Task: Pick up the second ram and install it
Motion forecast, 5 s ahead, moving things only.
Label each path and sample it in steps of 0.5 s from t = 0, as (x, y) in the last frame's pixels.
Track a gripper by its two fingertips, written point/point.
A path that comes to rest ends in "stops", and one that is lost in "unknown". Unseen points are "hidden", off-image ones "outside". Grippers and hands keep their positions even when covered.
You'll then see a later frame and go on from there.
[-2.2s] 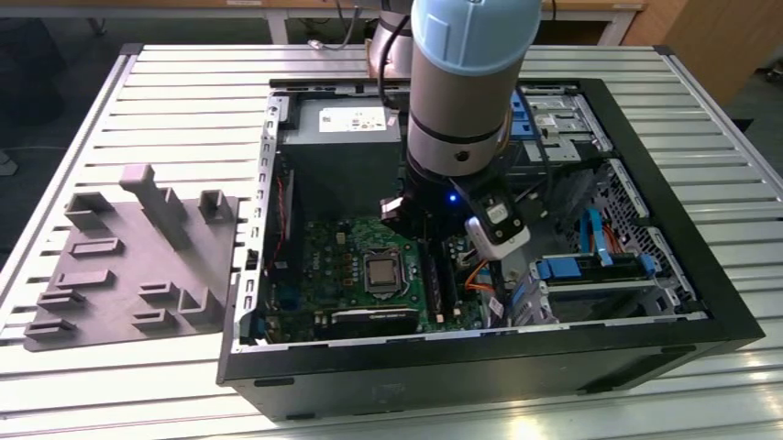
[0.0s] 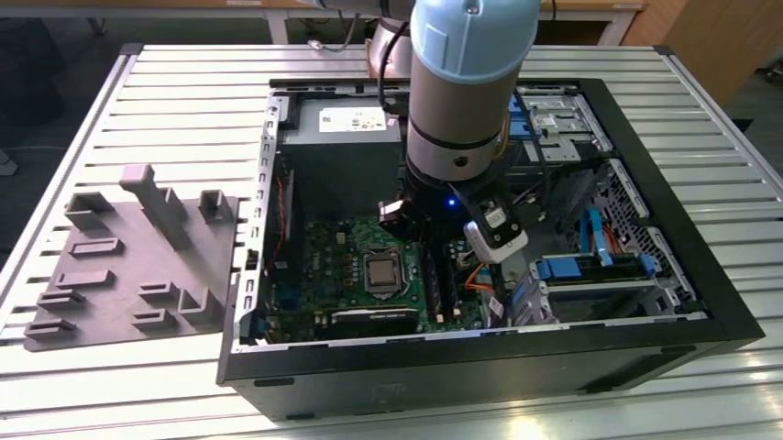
gripper: (439, 253)/(427, 254) (439, 252)/(427, 253) (440, 248)/(428, 249) (441, 245)/(429, 246) (441, 243)/(429, 244) (441, 243)/(430, 244) (436, 244)/(435, 244) stops

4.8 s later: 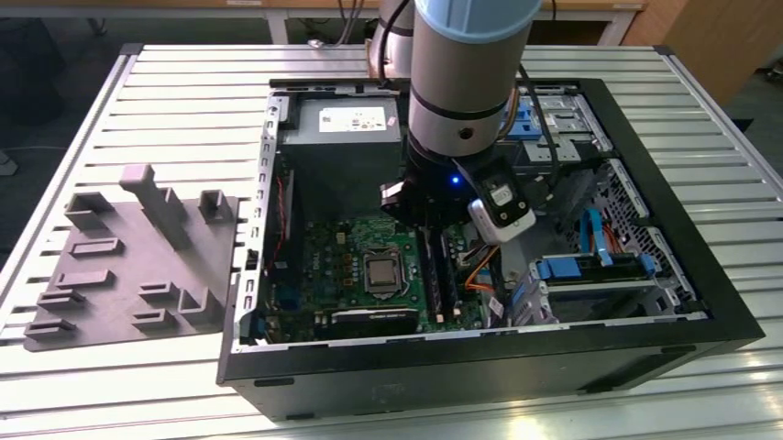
gripper: (435, 240)/(435, 240) (435, 239)/(434, 239) (435, 238)/(434, 238) (434, 237)/(434, 237) (434, 235)/(434, 235) (434, 232)/(433, 232) (433, 229)/(433, 229) (433, 226)/(432, 227) stops

